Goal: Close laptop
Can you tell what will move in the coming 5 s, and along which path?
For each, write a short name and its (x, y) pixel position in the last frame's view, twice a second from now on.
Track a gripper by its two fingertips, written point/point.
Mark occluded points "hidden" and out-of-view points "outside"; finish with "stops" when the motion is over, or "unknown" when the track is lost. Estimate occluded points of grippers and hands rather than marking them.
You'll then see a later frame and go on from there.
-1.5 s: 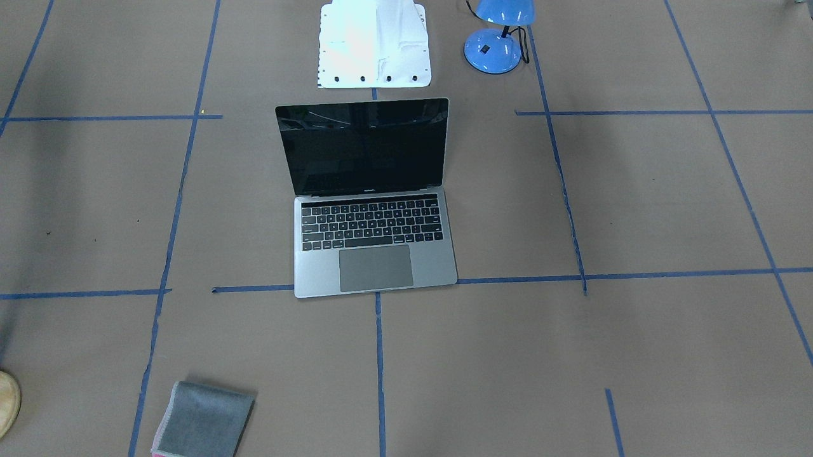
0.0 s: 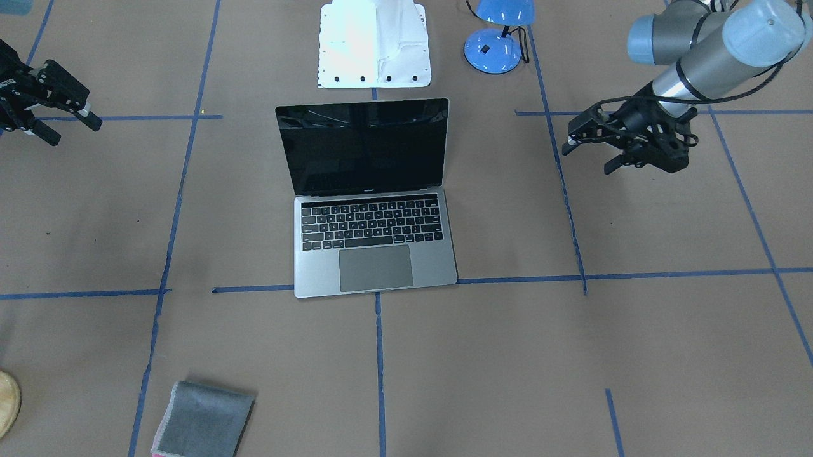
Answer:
silver laptop: (370, 198) (370, 198) (370, 198) (370, 198) (370, 198) (370, 198) (370, 198) (370, 199) (370, 202) (370, 211) (370, 220)
robot's left gripper: (603, 172)/(564, 154) (524, 141)/(490, 120) (489, 121)/(460, 99) (460, 88)/(451, 81) (440, 76)/(439, 76) (437, 79)/(437, 79) (436, 90)/(436, 89) (437, 102)/(436, 101) (438, 108)/(438, 108) (440, 114)/(440, 113) (441, 135)/(441, 135)
robot's right gripper: (98, 127)/(57, 142) (143, 103)/(113, 121) (196, 92)/(172, 109) (233, 84)/(222, 91) (257, 85)/(257, 85) (276, 85)/(276, 85) (278, 88)/(278, 88) (280, 100)/(280, 100) (282, 115)/(282, 115) (282, 140)/(282, 140) (284, 165)/(284, 165)

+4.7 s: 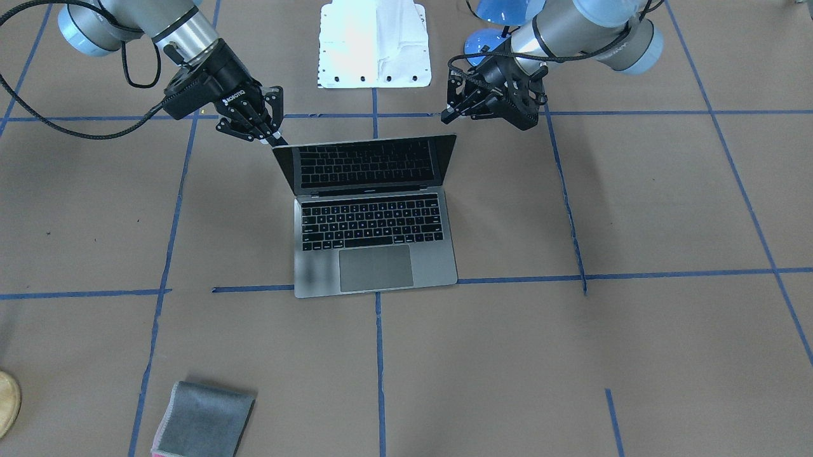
silver laptop: (370, 215) (371, 224) (372, 234) (373, 237) stops
robot's left gripper: (441, 120)/(441, 120) (441, 148)/(441, 147) (445, 178)/(445, 178) (446, 210)/(445, 210) (451, 248)/(450, 247) (451, 262)/(451, 262) (479, 266)/(468, 266) (583, 274)/(541, 272) (728, 254)/(677, 244) outside/(808, 199) outside
robot's right gripper: (285, 151)/(285, 151) (285, 172)/(285, 172) (287, 193)/(287, 193) (292, 217)/(292, 217) (298, 245)/(298, 245) (297, 257)/(296, 257) (281, 265)/(264, 264) (191, 277)/(140, 279) (24, 271)/outside outside outside

